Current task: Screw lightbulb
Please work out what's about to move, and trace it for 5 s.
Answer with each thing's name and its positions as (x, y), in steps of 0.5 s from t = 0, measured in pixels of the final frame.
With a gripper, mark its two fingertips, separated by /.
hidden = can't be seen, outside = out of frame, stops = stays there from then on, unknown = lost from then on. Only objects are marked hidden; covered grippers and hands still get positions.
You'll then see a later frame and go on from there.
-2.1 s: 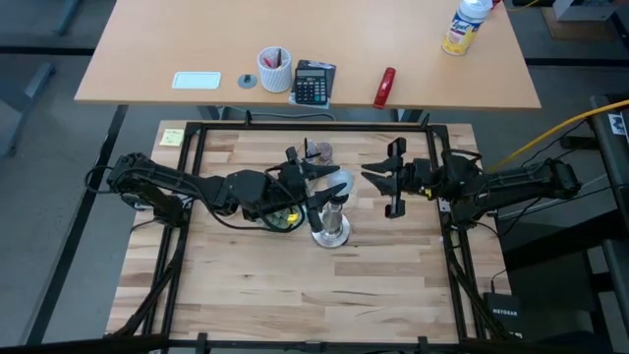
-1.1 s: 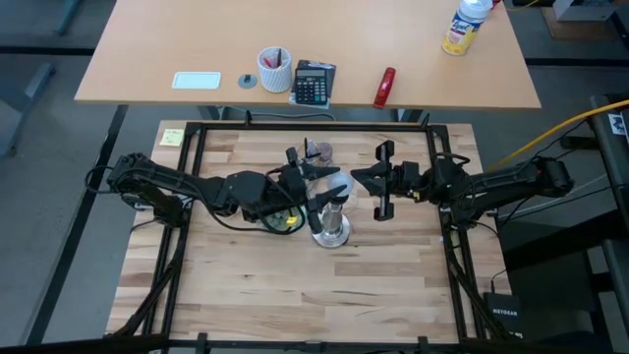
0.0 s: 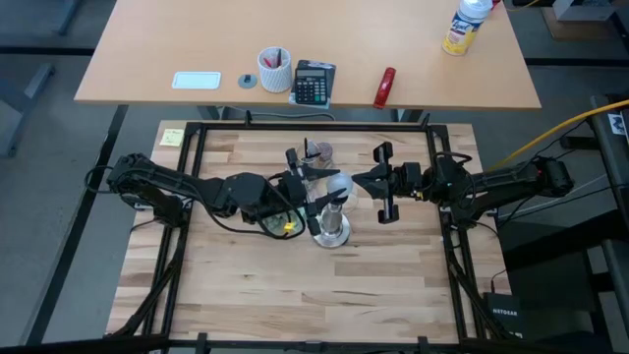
robot's left gripper: (341, 171)/(347, 186) (341, 170)/(347, 185) (341, 171)/(347, 186) (341, 171)/(347, 187) (341, 172)/(347, 187) (341, 173)/(347, 188) (341, 171)/(347, 187) (342, 170)/(347, 186) (335, 172)/(340, 189) (335, 200)/(336, 208) (332, 193)/(332, 194)
robot's right gripper: (352, 180)/(352, 180) (362, 169)/(362, 169) (345, 173)/(345, 173) (344, 172)/(344, 172) (342, 171)/(342, 171) (341, 174)/(341, 174) stops

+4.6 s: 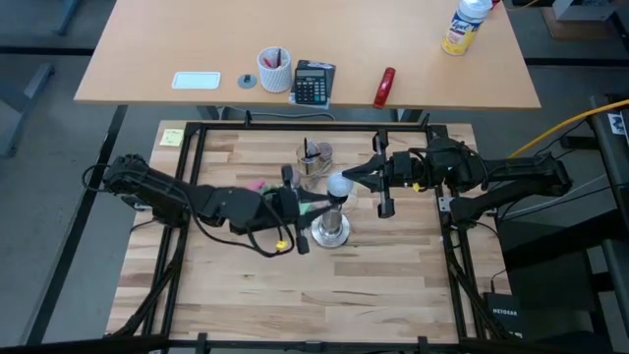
robot's left gripper: (335, 197)/(336, 203) (331, 192)/(332, 192) (328, 186)/(328, 186) (327, 182)/(327, 183) (321, 176)/(321, 176) (331, 205)/(331, 205) (334, 195)/(334, 195) (327, 186)/(327, 186) (320, 178)/(320, 178) (328, 203)/(328, 203) (339, 211)/(340, 211)

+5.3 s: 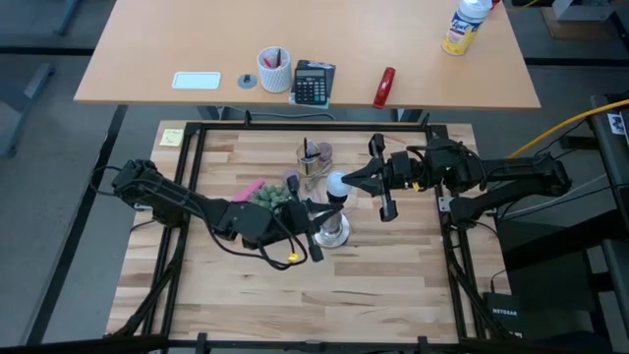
robot's left gripper: (343, 206)/(343, 206) (334, 196)/(334, 196) (329, 189)/(329, 189) (321, 179)/(321, 179) (321, 195)/(321, 195) (338, 210)/(338, 210) (334, 194)/(334, 194) (327, 185)/(327, 185) (326, 194)/(326, 194) (326, 195)/(326, 195) (330, 200)/(330, 200)
robot's right gripper: (341, 180)/(341, 180) (341, 181)/(341, 181) (341, 184)/(341, 184) (342, 185)/(342, 185) (341, 185)/(341, 185) (341, 185)/(341, 185) (342, 187)/(342, 187) (342, 192)/(342, 192) (342, 191)/(342, 191) (345, 188)/(345, 188) (348, 158)/(348, 158)

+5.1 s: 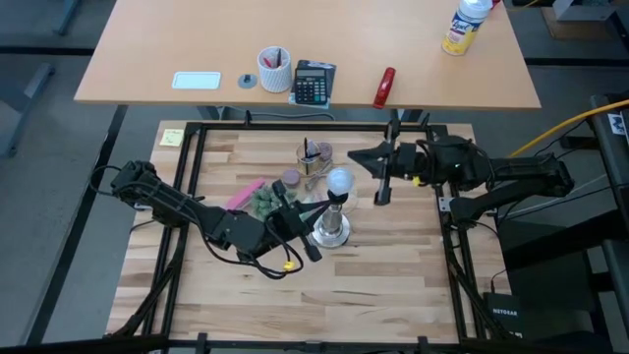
robot's left gripper: (331, 200)/(331, 200) (334, 195)/(334, 195) (332, 193)/(333, 193) (332, 192)/(332, 192) (330, 190)/(330, 190) (327, 186)/(327, 186) (324, 182)/(324, 182) (319, 183)/(319, 183) (333, 206)/(333, 206) (333, 194)/(333, 194) (331, 193)/(331, 193)
robot's right gripper: (348, 154)/(348, 154) (345, 161)/(345, 161) (345, 170)/(345, 170) (347, 173)/(347, 173) (348, 178)/(348, 178) (348, 182)/(348, 182) (350, 193)/(350, 193) (356, 196)/(356, 196) (356, 169)/(356, 169) (348, 173)/(348, 173) (349, 182)/(349, 182)

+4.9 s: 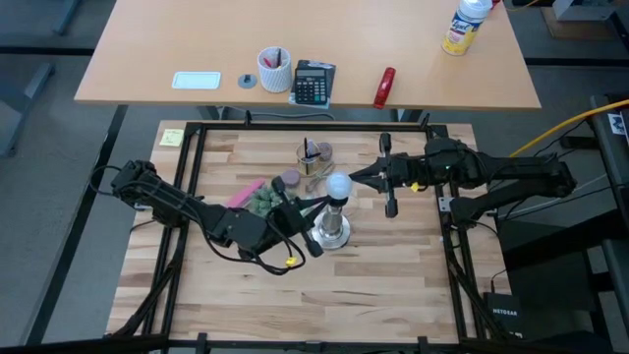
robot's right gripper: (349, 181)/(349, 181) (350, 189)/(350, 189) (353, 198)/(353, 198) (365, 170)/(365, 170) (349, 173)/(349, 173) (351, 184)/(351, 184) (352, 196)/(352, 196) (373, 180)/(373, 180) (356, 173)/(356, 173) (353, 184)/(353, 184) (355, 194)/(355, 194)

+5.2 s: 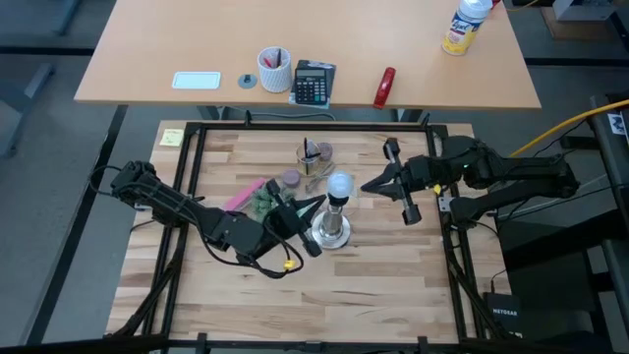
robot's left gripper: (325, 195)/(325, 195) (331, 202)/(331, 202) (331, 193)/(331, 193) (325, 184)/(325, 184) (321, 189)/(321, 189) (331, 203)/(331, 203) (333, 195)/(333, 195) (328, 191)/(328, 191) (325, 185)/(325, 185) (319, 190)/(319, 190) (333, 207)/(333, 207)
robot's right gripper: (362, 188)/(362, 188) (352, 171)/(352, 171) (350, 178)/(350, 178) (352, 195)/(352, 195) (369, 182)/(369, 182) (353, 172)/(353, 172) (350, 178)/(350, 178) (351, 185)/(351, 185) (353, 196)/(353, 196) (368, 181)/(368, 181) (355, 172)/(355, 172)

